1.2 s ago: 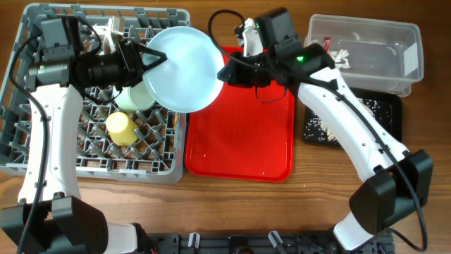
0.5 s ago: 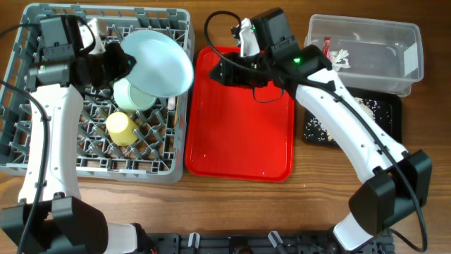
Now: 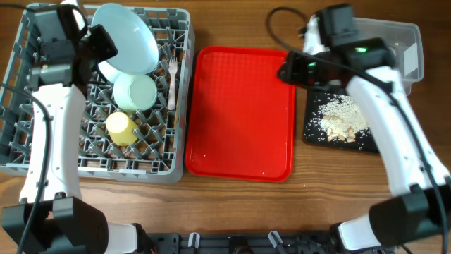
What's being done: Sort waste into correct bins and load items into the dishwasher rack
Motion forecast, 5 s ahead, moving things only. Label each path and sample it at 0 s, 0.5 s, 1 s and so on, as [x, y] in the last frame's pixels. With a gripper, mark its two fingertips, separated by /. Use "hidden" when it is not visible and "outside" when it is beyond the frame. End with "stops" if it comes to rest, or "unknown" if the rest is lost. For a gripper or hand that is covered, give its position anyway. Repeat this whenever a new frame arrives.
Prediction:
light blue plate: [125, 39] [140, 34] [154, 46] [151, 33] [149, 36] stops
robot's left gripper: [102, 39]/[104, 39] [115, 26]/[117, 26] [118, 37]/[144, 35] [106, 40]/[146, 35] [135, 96]/[170, 86] [139, 116]/[176, 107] [117, 145]/[158, 143] [111, 169]/[152, 168] [111, 176]/[152, 174] stops
robot's right gripper: [278, 74]/[292, 78] [303, 73]/[316, 78] [303, 74]/[316, 79] [296, 74]/[324, 80] [298, 57]/[334, 61] [307, 77]/[345, 82] [325, 114]/[366, 116] [327, 120]/[369, 122] [319, 116]/[359, 119] [330, 123]/[372, 125] [346, 122]/[391, 122]

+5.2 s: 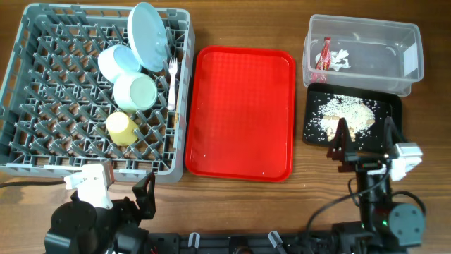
robot's left gripper: [112, 176]/[152, 174] [112, 176]/[152, 174] [112, 176]/[152, 174] [112, 176]/[152, 174] [112, 176]/[152, 174] [96, 164]/[133, 150] [105, 132]/[140, 127] [113, 136]/[148, 132] stops
robot's right gripper: [341, 118]/[385, 117] [335, 123]/[377, 123] [326, 129]/[366, 128] stops

